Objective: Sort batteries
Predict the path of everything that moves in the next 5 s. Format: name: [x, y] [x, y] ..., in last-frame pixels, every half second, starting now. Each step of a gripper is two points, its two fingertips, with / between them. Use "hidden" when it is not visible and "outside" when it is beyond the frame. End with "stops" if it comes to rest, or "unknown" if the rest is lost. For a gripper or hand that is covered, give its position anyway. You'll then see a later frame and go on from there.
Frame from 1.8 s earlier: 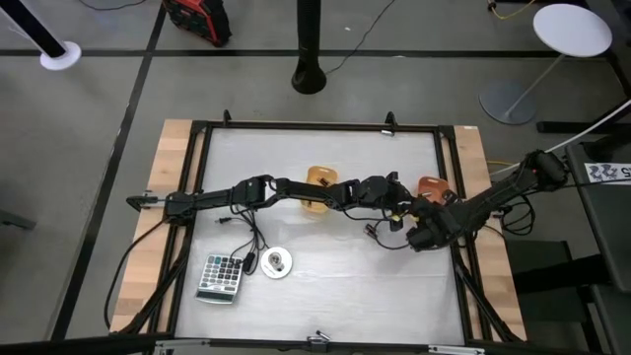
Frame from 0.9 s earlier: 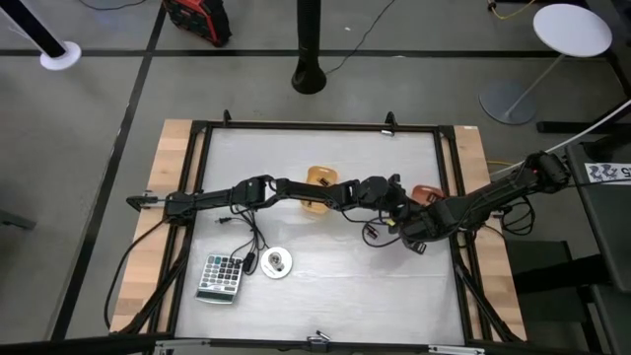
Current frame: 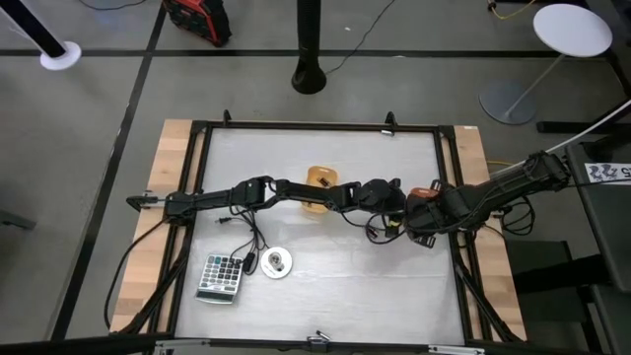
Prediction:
robot's left gripper: [418, 211]/[418, 216] [417, 202]/[417, 211] [379, 206]/[377, 215] [343, 206]/[341, 217] [286, 179]/[290, 189] [283, 203]/[286, 212] [293, 205]/[297, 214] stops
robot's right gripper: [424, 216]/[425, 211] [427, 205]/[428, 201] [408, 171]/[410, 166] [393, 146]/[395, 142] [385, 147]/[386, 143] [384, 142]/[385, 138] [387, 137]/[389, 135] [387, 134]/[389, 131] [389, 133]/[391, 131] [389, 139]/[391, 136] [388, 144]/[391, 140]

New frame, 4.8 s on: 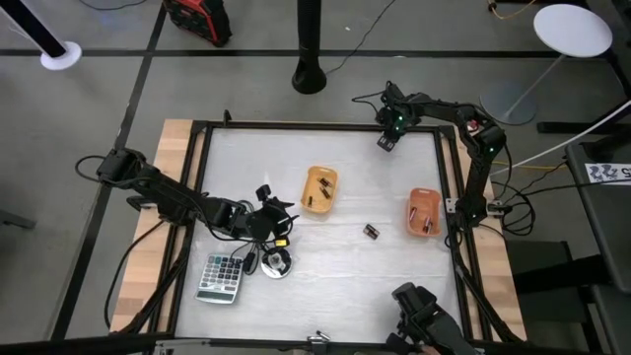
reddish battery: [412, 214] [412, 214] [412, 214] [412, 214] [412, 214] [412, 214] [412, 214] [412, 214] [417, 221] [421, 226] [421, 226]
robot's left gripper: [295, 205]/[299, 214] [295, 205]/[299, 214] [295, 205]/[299, 214] [295, 205]/[299, 214] [295, 205]/[299, 214] [295, 205]/[299, 214] [307, 197]/[311, 205] [348, 214]/[350, 224] [391, 232]/[389, 242] [394, 237]/[392, 247] [385, 244]/[383, 251]
robot's right gripper: [389, 143]/[391, 140] [388, 144]/[391, 141] [389, 148]/[390, 147] [390, 163]/[391, 162] [403, 178]/[403, 178] [418, 199]/[418, 199] [426, 209]/[426, 208] [425, 207]/[426, 204] [429, 209]/[431, 201] [423, 199]/[425, 191] [403, 196]/[404, 189]

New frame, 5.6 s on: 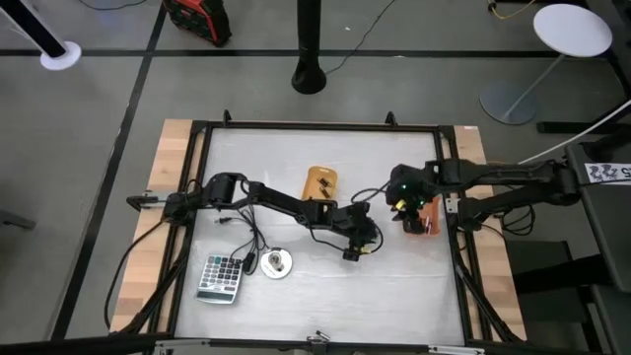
black and copper battery: hidden hidden hidden [369, 234] [368, 234] hidden hidden hidden hidden hidden [318, 195]
robot's left gripper: [377, 236]/[376, 242] [371, 232]/[369, 238] [366, 228]/[365, 234] [364, 234]/[363, 239] [364, 237]/[363, 240] [358, 229]/[358, 232] [334, 200]/[334, 203] [317, 186]/[318, 191] [315, 187]/[317, 195] [314, 186]/[315, 193] [304, 195]/[304, 203]
robot's right gripper: [395, 220]/[394, 211] [383, 233]/[382, 224] [384, 234]/[384, 225] [384, 235]/[384, 227] [384, 235]/[384, 227] [383, 234]/[383, 226] [382, 233]/[382, 225] [380, 232]/[380, 224] stops

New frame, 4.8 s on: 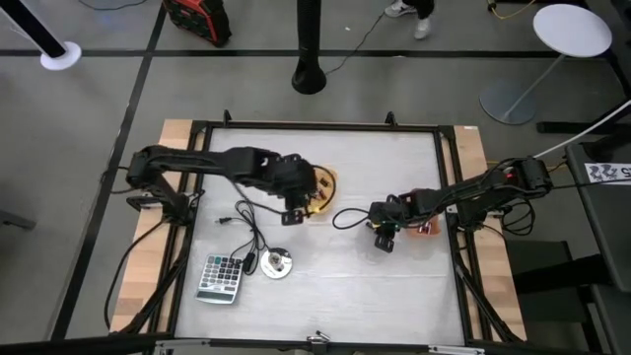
black and copper battery: [373, 228] [371, 228] [362, 225] [343, 206] [325, 187] [321, 186] [320, 189] [319, 189] stops
robot's left gripper: [309, 190]/[309, 198] [287, 193]/[288, 202] [274, 207]/[276, 214] [275, 212]/[277, 219] [278, 212]/[279, 219] [278, 212]/[280, 219] [261, 193]/[262, 200] [250, 190]/[252, 197] stops
robot's right gripper: [376, 233]/[378, 227] [376, 231]/[377, 229] [368, 228]/[368, 226] [346, 212]/[346, 210] [328, 185]/[328, 183] [322, 190]/[324, 182] [335, 181]/[337, 170] [383, 179]/[385, 169] [401, 189]/[402, 179] [393, 197]/[394, 188] [392, 197]/[394, 188]

